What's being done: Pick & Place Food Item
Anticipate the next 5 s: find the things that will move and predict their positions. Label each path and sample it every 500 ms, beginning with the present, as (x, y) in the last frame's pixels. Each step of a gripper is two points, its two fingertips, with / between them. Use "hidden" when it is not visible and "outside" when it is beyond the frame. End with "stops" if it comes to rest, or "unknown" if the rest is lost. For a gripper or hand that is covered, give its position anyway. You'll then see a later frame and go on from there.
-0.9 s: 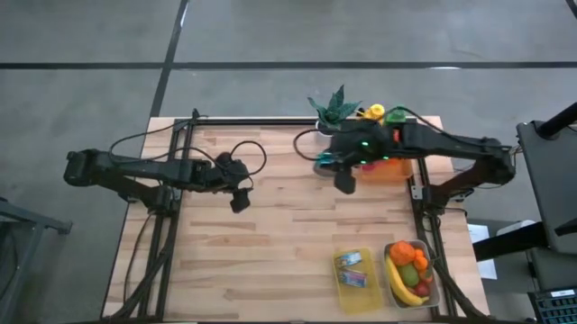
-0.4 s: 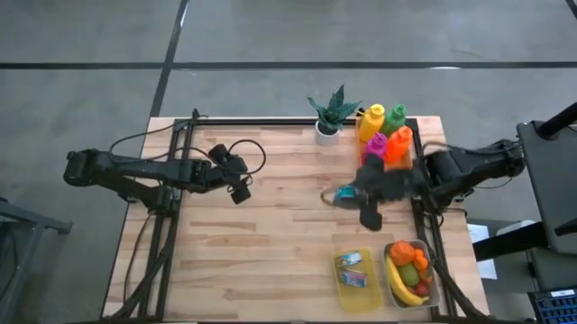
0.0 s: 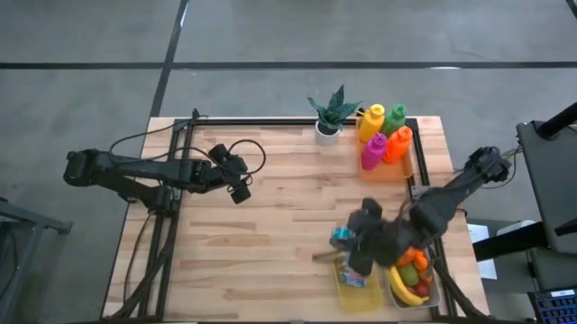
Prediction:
teal gum pack: (343, 234) (357, 274) (365, 294) (363, 300) (363, 303) (365, 305) stops
robot's left gripper: (242, 161)/(250, 175) (244, 167)/(251, 180) (244, 167)/(252, 180) (244, 167)/(252, 180) (243, 178)/(251, 189) (243, 185)/(251, 196) (244, 185)/(251, 196) (246, 185)/(253, 196) (251, 184)/(258, 195) (265, 176)/(270, 188) (263, 144)/(265, 163)
robot's right gripper: (339, 237)/(341, 229) (353, 284)/(354, 276) (361, 299)/(361, 290) (357, 303)/(357, 295) (360, 312)/(361, 295) (360, 314)/(361, 291) (363, 315)/(362, 291) (371, 315)/(368, 288) (385, 251)/(381, 225) (395, 224)/(391, 195) (370, 216)/(368, 186)

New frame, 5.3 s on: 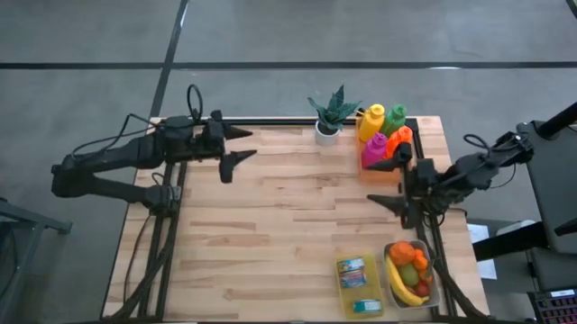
robot's left gripper: (253, 134)/(257, 151) (232, 146)/(236, 161) (230, 160)/(234, 171) (233, 172)/(237, 180) (232, 174)/(237, 183) stops
robot's right gripper: (368, 197)/(366, 170) (388, 189)/(384, 166) (401, 181)/(395, 163) (388, 191)/(382, 175) (372, 194)/(370, 181) stops

